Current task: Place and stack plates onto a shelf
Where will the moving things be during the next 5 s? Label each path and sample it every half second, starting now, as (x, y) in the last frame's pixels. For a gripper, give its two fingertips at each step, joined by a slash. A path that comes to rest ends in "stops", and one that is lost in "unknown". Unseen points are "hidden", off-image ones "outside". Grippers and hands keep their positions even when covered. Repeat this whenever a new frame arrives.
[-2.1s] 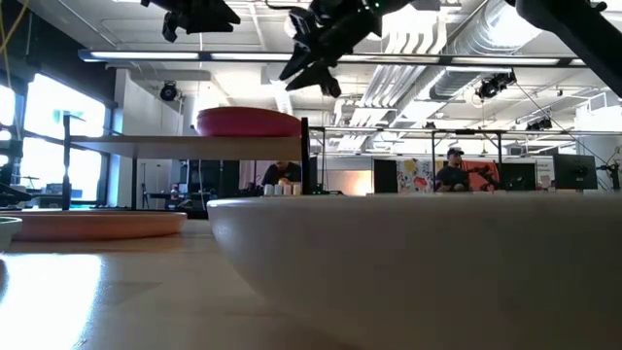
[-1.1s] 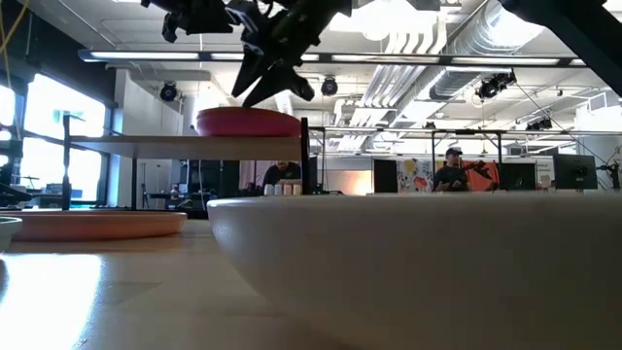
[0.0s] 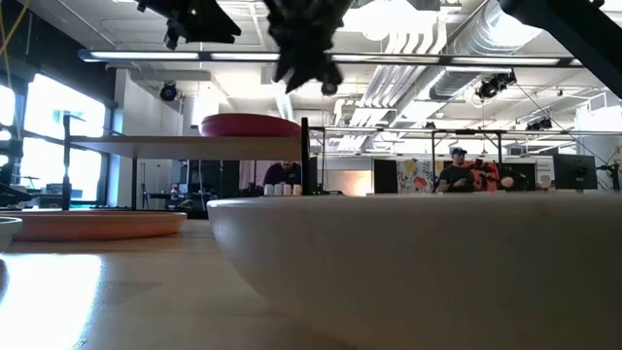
purple plate: hidden hidden hidden hidden hidden hidden (507, 177) (433, 123) (371, 70) (348, 43) (351, 51)
robot's left gripper: (236, 38)/(241, 32) (227, 14)/(231, 5) (226, 20)/(230, 11) (226, 20)/(230, 11) (226, 20)/(230, 11) (226, 20)/(230, 11) (223, 27)/(228, 16) (213, 49)/(219, 40) (209, 60)/(215, 49) (221, 40)/(226, 26) (235, 4)/outside
robot's right gripper: (280, 84)/(287, 92) (362, 94)/(367, 98) (451, 139)/(460, 140) (505, 200)/(516, 198) (516, 233)/(528, 231) (527, 233)/(528, 233) (448, 154)/(448, 154) (386, 87)/(386, 87) (349, 31)/(349, 31) (344, 6)/(344, 6) (350, 22)/(350, 22)

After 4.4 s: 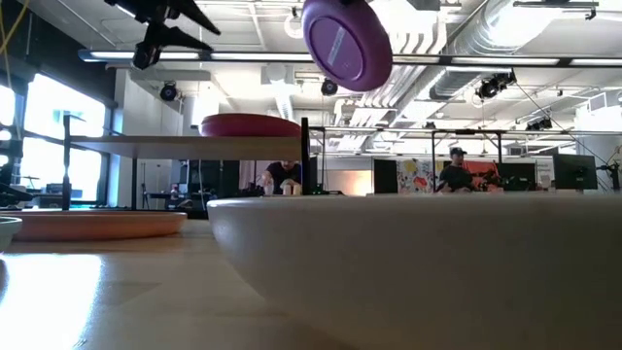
purple plate: (347, 41) (350, 49) (354, 58) (355, 60) (349, 64) (346, 66) (348, 65) (348, 66) (347, 68) (343, 65) (338, 59)
robot's left gripper: (216, 48)/(222, 35) (232, 8)/outside (254, 24)/(258, 16) (274, 53)/(278, 45) (275, 66)/(280, 59) (274, 84)/(279, 77) (278, 85)/(283, 78) (281, 80)/(286, 73) stops
robot's right gripper: (343, 7)/(343, 7) (348, 17)/(348, 17) (359, 34)/(359, 34) (382, 39)/(382, 39) (382, 45)/(382, 45) (380, 46)/(380, 46) (381, 46)/(381, 46) (382, 46)/(382, 46) (381, 48)/(381, 48) (375, 48)/(375, 48) (366, 45)/(366, 45)

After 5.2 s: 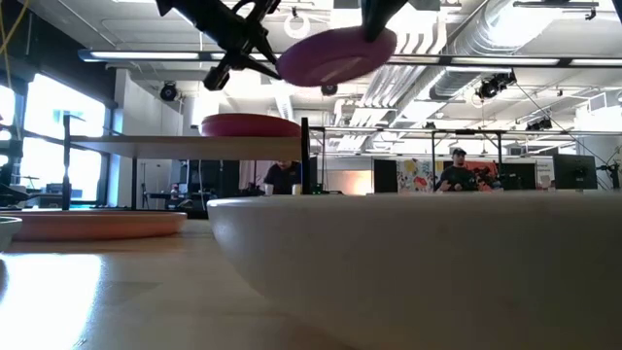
purple plate: (336, 56) (329, 56) (322, 56) (313, 55) (273, 63) (250, 94) (251, 103) (251, 112) (252, 118) stops
robot's left gripper: (283, 77)/(285, 74) (284, 78)/(284, 77) (281, 81)/(281, 81) (262, 74)/(262, 73) (227, 83)/(227, 83) (203, 103)/(203, 103) (206, 118)/(206, 118) (205, 118)/(207, 117) (205, 118)/(213, 115) (203, 112)/(212, 107) (213, 101)/(221, 94)
robot's right gripper: (366, 45)/(366, 45) (364, 45)/(364, 45) (367, 45)/(359, 44) (372, 46)/(364, 41) (374, 47)/(366, 42) (374, 47)/(365, 43) (373, 47)/(366, 44) (374, 47)/(367, 45) (374, 47)/(367, 45) (374, 47)/(367, 45) (381, 47)/(376, 48)

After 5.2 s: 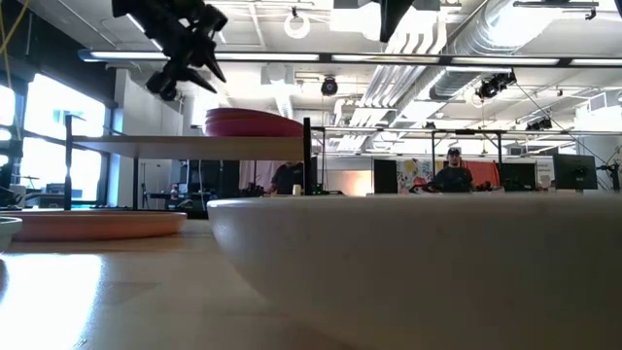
white plate: (457, 267) (457, 267) (457, 267) (457, 267) (457, 267) (457, 267) (450, 213) (441, 249) (428, 248) (392, 194) (321, 98)
robot's left gripper: (217, 91)/(224, 83) (232, 60)/(236, 48) (225, 21)/(225, 3) outside outside outside outside outside outside outside (244, 14)/(248, 3)
robot's right gripper: (387, 35)/(384, 42) (398, 6)/(402, 19) (401, 7)/(402, 28) (358, 47)/(356, 62) (362, 130)/(354, 134) (387, 212)/(373, 208) (412, 249)/(397, 244) (405, 239)/(403, 239) (385, 190)/(385, 190) (358, 121)/(358, 121) (332, 83)/(332, 83)

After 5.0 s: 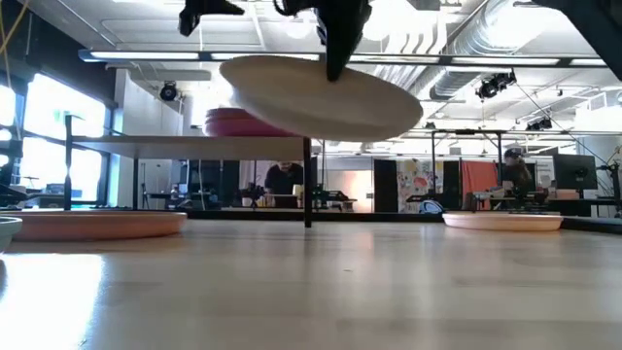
white plate: (321, 98) (303, 110) (274, 91) (264, 81) (254, 91) (252, 104) (252, 108) (253, 110) stops
robot's left gripper: (244, 14)/(248, 3) (234, 33)/(240, 25) (232, 35)/(238, 28) (229, 38)/(235, 31) (229, 38)/(235, 31) (229, 38)/(235, 31) (229, 38)/(235, 31) (231, 35)/(237, 28) (231, 35)/(237, 28) (201, 66)/(208, 63) (193, 78)/(200, 75)
robot's right gripper: (332, 83)/(332, 83) (326, 94)/(326, 94) (304, 87)/(304, 87) (300, 81)/(300, 81) (295, 95)/(295, 95) (293, 105)/(293, 105) (294, 108)/(294, 108) (290, 105)/(296, 110) (290, 103)/(298, 110) (291, 101)/(298, 108) (282, 73)/(288, 85)

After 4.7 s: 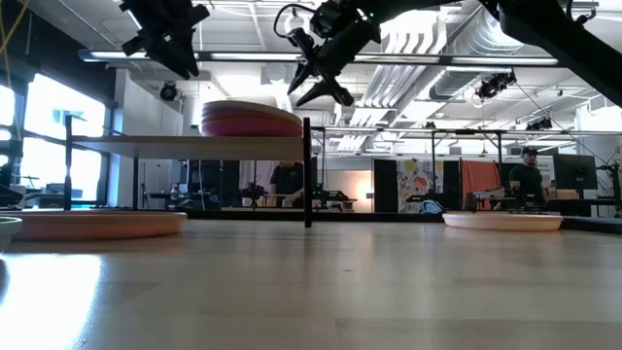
orange plate: (83, 226) (83, 226) (83, 226) (83, 226) (83, 226) (83, 226) (83, 226) (84, 226) (92, 213) (104, 193) (136, 124)
robot's left gripper: (190, 78)/(197, 76) (185, 80)/(192, 76) (127, 81)/(133, 75) (91, 130)/(98, 128) (64, 181)/(71, 181) (68, 192)/(75, 192) (65, 207)/(73, 209) (64, 219)/(71, 222) (63, 220)/(63, 220) (82, 189)/(82, 189) (105, 122)/(106, 122)
robot's right gripper: (287, 95)/(294, 103) (293, 53)/(299, 65) (296, 17)/(303, 32) (290, 12)/(298, 27) (283, 2)/(293, 18) (283, 1)/(292, 17) stops

